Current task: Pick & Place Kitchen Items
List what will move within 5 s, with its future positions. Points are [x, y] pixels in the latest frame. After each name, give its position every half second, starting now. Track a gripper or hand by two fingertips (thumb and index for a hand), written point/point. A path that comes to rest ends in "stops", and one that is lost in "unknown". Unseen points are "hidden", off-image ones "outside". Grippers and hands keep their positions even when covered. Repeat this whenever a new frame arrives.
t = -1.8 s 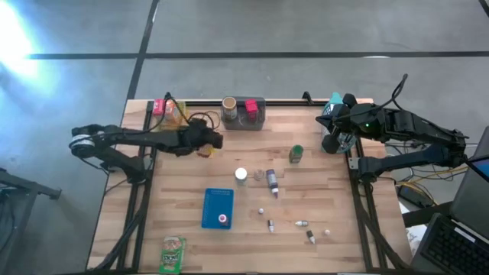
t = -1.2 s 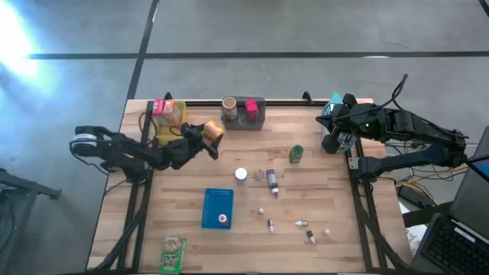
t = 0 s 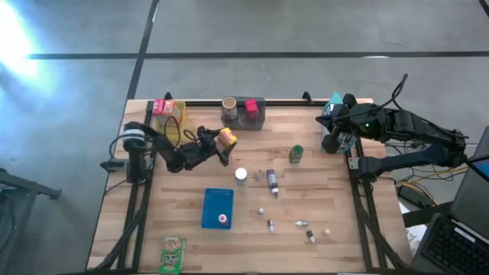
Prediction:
yellow carton: [225, 141] [225, 142] [230, 143] [234, 143] [237, 145] stops
robot's left gripper: [226, 129]/[236, 142] [225, 131]/[236, 143] [234, 128]/[242, 143] [238, 131]/[244, 147] [239, 133]/[244, 151] [239, 134]/[244, 152] [239, 132]/[244, 150] [236, 123]/[241, 140] [225, 124]/[228, 144] [236, 129]/[228, 149] [241, 138]/[226, 152]

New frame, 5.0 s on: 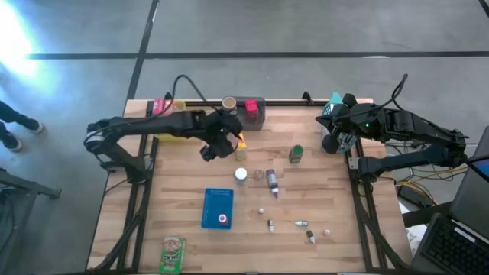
yellow carton: [240, 147] [240, 147] [240, 147] [240, 147] [240, 147] [240, 147] [240, 147] [240, 147] [236, 145] [225, 138] [213, 132]
robot's left gripper: [241, 138]/[226, 152] [244, 133]/[228, 143] [244, 135]/[228, 143] [247, 138]/[230, 145] [247, 139]/[230, 145] [244, 140]/[230, 146] [243, 140]/[230, 146] [241, 140]/[230, 146] [239, 141]/[231, 146] [233, 138]/[227, 145] [214, 134]/[210, 141]

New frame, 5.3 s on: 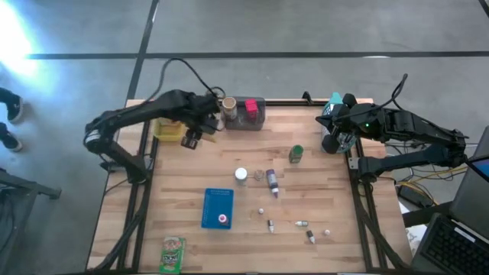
yellow carton: [206, 128] [193, 125] [180, 123] [174, 122] stops
robot's left gripper: [203, 124]/[200, 133] [180, 119]/[178, 128] [166, 117]/[165, 125] [164, 121]/[164, 129] [165, 120]/[165, 128] [168, 117]/[168, 125] [168, 117]/[168, 125] [170, 121]/[170, 130] [170, 121]/[170, 129] [171, 120]/[171, 128] [169, 114]/[170, 129]

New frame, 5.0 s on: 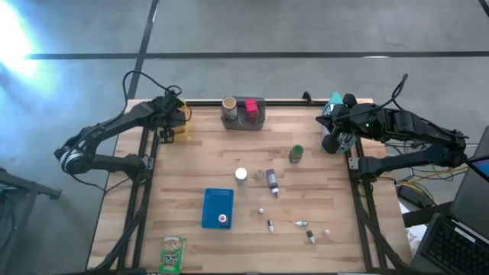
robot's left gripper: [169, 114]/[170, 129] [169, 106]/[171, 121] [173, 108]/[177, 123] [188, 125]/[191, 137] [205, 131]/[206, 147] [220, 136]/[219, 152] [231, 153]/[227, 168] [238, 159]/[235, 174] [240, 162]/[238, 177] [241, 164]/[239, 179] [244, 166]/[242, 181]

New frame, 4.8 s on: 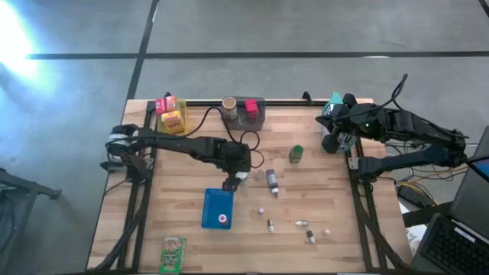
white-capped spice jar: [241, 177] [241, 177] [241, 177] [241, 177] [240, 172] [239, 160] [243, 140] [243, 123] [241, 112] stops
robot's left gripper: [243, 166]/[241, 181] [243, 167]/[242, 180] [243, 168]/[242, 179] [242, 168]/[241, 179] [240, 163]/[240, 174] [239, 152]/[240, 162] [242, 131]/[245, 141] [241, 105]/[245, 115] [239, 102]/[241, 113] stops

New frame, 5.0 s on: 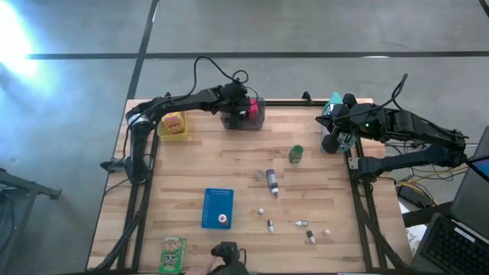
human hand: [219, 269]/[216, 256] [219, 268]/[216, 255] [218, 267]/[216, 253] [217, 265]/[215, 250] [214, 266]/[212, 250] [205, 271]/[201, 256] outside outside outside outside outside
robot's left gripper: [240, 104]/[241, 114] [240, 103]/[241, 113] [240, 101]/[240, 113] [240, 96]/[241, 111] [237, 91]/[238, 106] [233, 82]/[238, 98] [229, 76]/[235, 93] [228, 91]/[234, 110] [208, 99]/[217, 117] [190, 111]/[200, 128] [178, 117]/[187, 133]

